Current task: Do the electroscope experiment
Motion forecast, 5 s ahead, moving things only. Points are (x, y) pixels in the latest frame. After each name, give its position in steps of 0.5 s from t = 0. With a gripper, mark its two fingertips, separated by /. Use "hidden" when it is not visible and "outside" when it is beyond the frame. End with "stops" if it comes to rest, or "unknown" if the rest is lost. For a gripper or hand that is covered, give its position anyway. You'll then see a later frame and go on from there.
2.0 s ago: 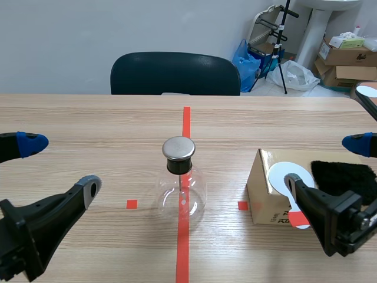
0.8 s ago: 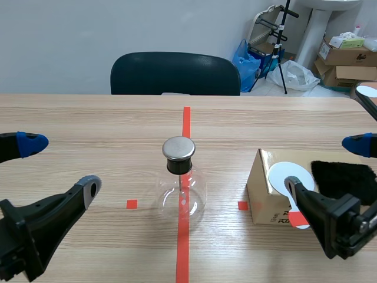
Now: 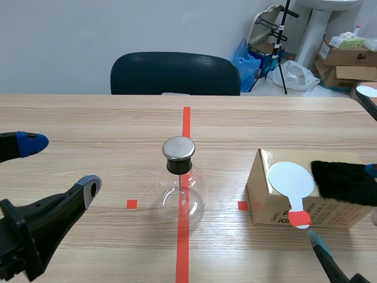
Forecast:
robot's right gripper: (313, 239)/(365, 179) (322, 252)/(369, 187) (307, 258)/(343, 202) (292, 236)/(323, 186) (280, 230)/(304, 181) (282, 228)/(305, 180) (282, 228)/(305, 180) (289, 212)/(296, 198) (293, 205)/(293, 204) stops

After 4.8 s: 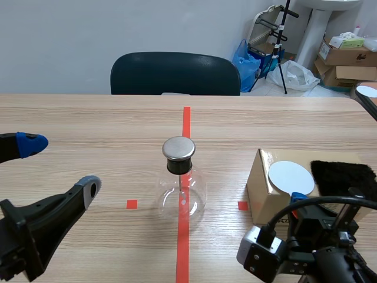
white plastic paddle with red-taped handle: (293, 187) (293, 187) (293, 187) (293, 187) (293, 187) (293, 187) (293, 187) (293, 187) (293, 187) (290, 177) (281, 153)
robot's left gripper: (51, 145)/(98, 179) (52, 150)/(98, 185) (52, 152)/(99, 187) (52, 152)/(99, 187) (52, 152)/(99, 187) (52, 152)/(99, 187) (52, 152)/(99, 187) (52, 152)/(99, 187) (52, 152)/(99, 187) (52, 152)/(99, 186) (81, 172)/(81, 172)
robot's right gripper: (293, 205)/(293, 204) (293, 205)/(293, 204) (292, 205)/(293, 205) (292, 205)/(293, 205) (292, 205)/(293, 205) (292, 205)/(293, 205) (292, 205)/(293, 205) (292, 205)/(293, 205) (292, 205)/(293, 205) (295, 200)/(295, 200) (299, 178)/(299, 178)

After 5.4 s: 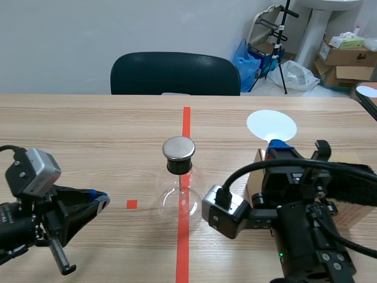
white plastic paddle with red-taped handle: (274, 134) (250, 127) (247, 132) (247, 134) (246, 135) (246, 136) (246, 136) (246, 136) (246, 136) (224, 141) (198, 148)
robot's left gripper: (110, 200)/(110, 200) (137, 200)/(137, 200) (142, 200)/(142, 200) stops
robot's right gripper: (271, 152)/(271, 151) (247, 147)/(247, 147) (247, 149)/(247, 148) (246, 151)/(247, 151) (246, 152)/(246, 151) (245, 152)/(246, 151) (245, 152)/(246, 151) (245, 152)/(246, 151) (245, 152)/(246, 151) (242, 152)/(242, 152) (200, 164)/(200, 163)

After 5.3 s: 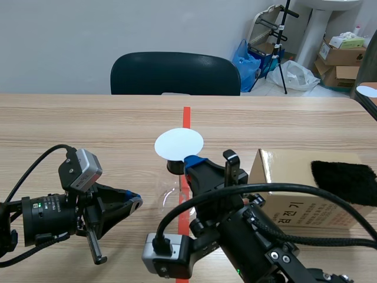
white plastic paddle with red-taped handle: (183, 152) (184, 152) (184, 152) (215, 143) (256, 135) (279, 134) (237, 137) (188, 150) (184, 152) (183, 152) (197, 147)
robot's right gripper: (190, 168)/(190, 168) (191, 169)/(191, 168) (191, 169)/(191, 168) (216, 159)/(216, 158) (260, 151)/(260, 150) (276, 151)/(276, 150) (239, 153)/(239, 153) (195, 167)/(195, 166) (190, 169)/(190, 169) (190, 169)/(190, 169) (195, 167)/(195, 166)

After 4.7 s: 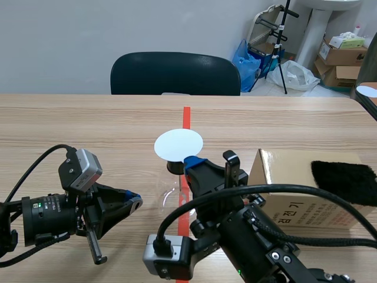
white plastic paddle with red-taped handle: (183, 152) (207, 144) (240, 138) (259, 135) (259, 135) (259, 135) (259, 135) (259, 135) (259, 135) (263, 136) (271, 138)
robot's right gripper: (190, 169)/(190, 169) (211, 160)/(211, 160) (252, 152)/(252, 151) (258, 151)/(259, 150) stops

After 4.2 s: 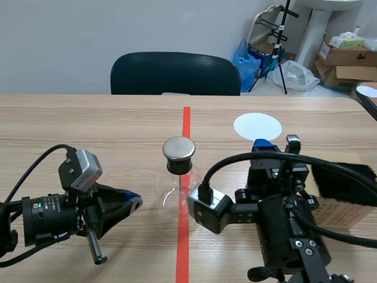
white plastic paddle with red-taped handle: (259, 135) (267, 137) (275, 138) (291, 142) (338, 155) (363, 186) (366, 198) (365, 200) (362, 202) (360, 204) (369, 212)
robot's left gripper: (142, 202)/(142, 202) (142, 202)/(142, 202) (142, 202)/(142, 202) (142, 202)/(142, 202) (100, 199)/(100, 199) (67, 212)/(67, 212) (62, 171)/(73, 258) stops
robot's right gripper: (258, 151)/(258, 150) (258, 151)/(258, 150) (257, 151)/(257, 150) (289, 160)/(289, 159) (343, 171)/(343, 171) (370, 209)/(371, 208) (374, 217)/(375, 216) (358, 223)/(358, 223) (355, 221)/(356, 220) (353, 225)/(354, 225) (369, 235)/(370, 234)

